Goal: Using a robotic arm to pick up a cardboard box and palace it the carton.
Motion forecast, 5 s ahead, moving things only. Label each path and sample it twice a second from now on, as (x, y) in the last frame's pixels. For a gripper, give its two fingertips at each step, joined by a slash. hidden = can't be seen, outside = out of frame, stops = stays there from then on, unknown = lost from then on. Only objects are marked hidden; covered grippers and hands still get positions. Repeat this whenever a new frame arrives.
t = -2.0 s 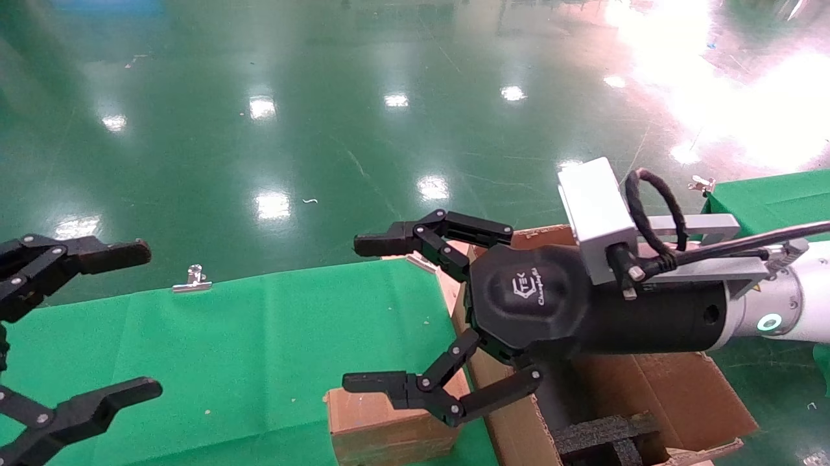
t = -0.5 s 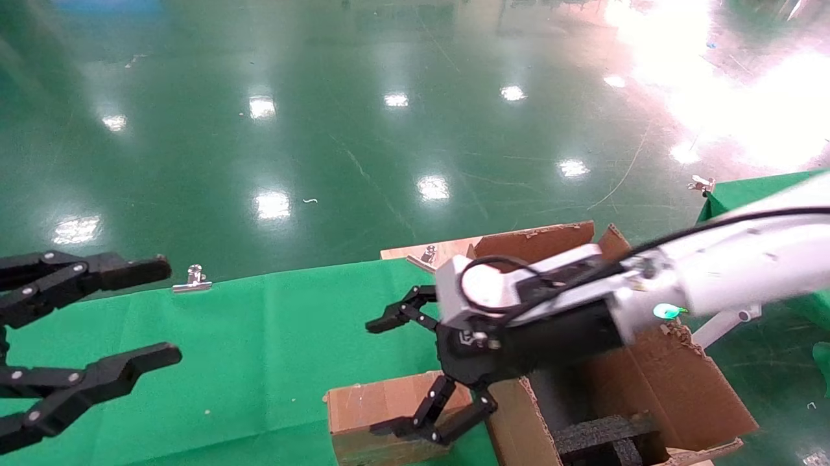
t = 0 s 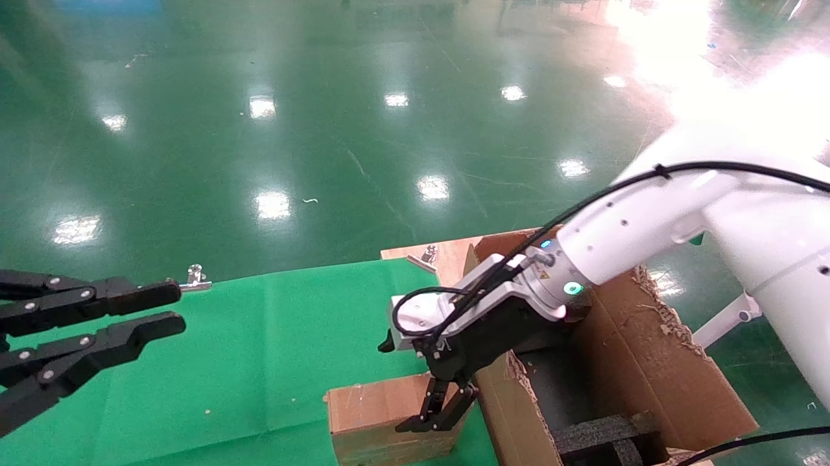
small brown cardboard box: (394, 421) (394, 421) (394, 421) (394, 421) (398, 420) (371, 324) (406, 233) (536, 216) (630, 274) (651, 296) (650, 313)
robot's left gripper: (113, 329)/(109, 299) (113, 317)/(112, 309) (113, 324)/(110, 302) (107, 351)/(98, 282) (90, 380)/(78, 266) (85, 386)/(74, 263) stops
robot's right gripper: (398, 418)/(382, 356) (410, 425)/(388, 367) (412, 423)/(389, 368) (405, 420)/(388, 378) (391, 390)/(385, 372) (380, 267)/(375, 251) (467, 199)/(464, 183) (587, 222)/(586, 207) (637, 251)/(640, 240) (652, 266)/(659, 260) (651, 287)/(659, 283)

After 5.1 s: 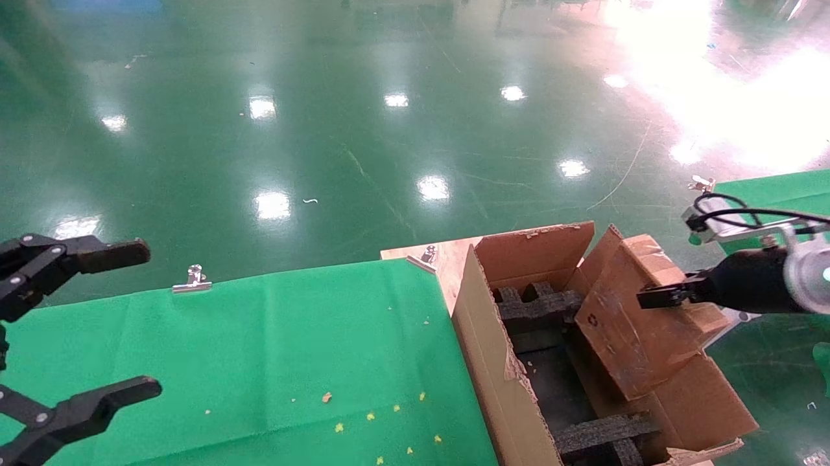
small brown cardboard box: (648, 316) (642, 325) (631, 334) (622, 345) (619, 352) (615, 360) (614, 363) (613, 365) (610, 366) (604, 364) (595, 373)
robot's right gripper: (649, 289)/(657, 286) (640, 299)/(649, 296) (629, 307)/(638, 304) (615, 323)/(623, 321) (606, 344)/(613, 341) (605, 358)/(612, 355) (603, 363)/(610, 361) (601, 363)/(610, 360) (591, 355)/(611, 347) (585, 339)/(618, 326) (563, 283)/(598, 260)

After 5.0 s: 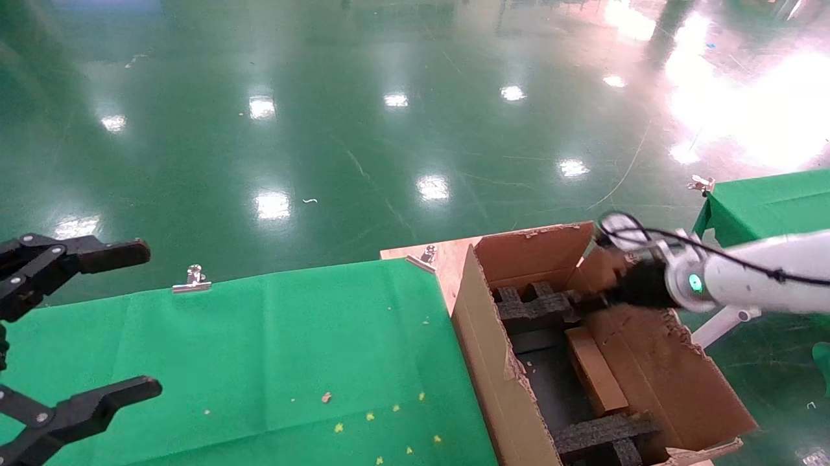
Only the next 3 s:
robot's right gripper: (563, 283)/(598, 260) (495, 223)/(525, 187) (451, 209)/(478, 166) (426, 231)/(452, 188) (380, 268)/(403, 219) (345, 301)/(365, 238) (348, 339)/(358, 247)

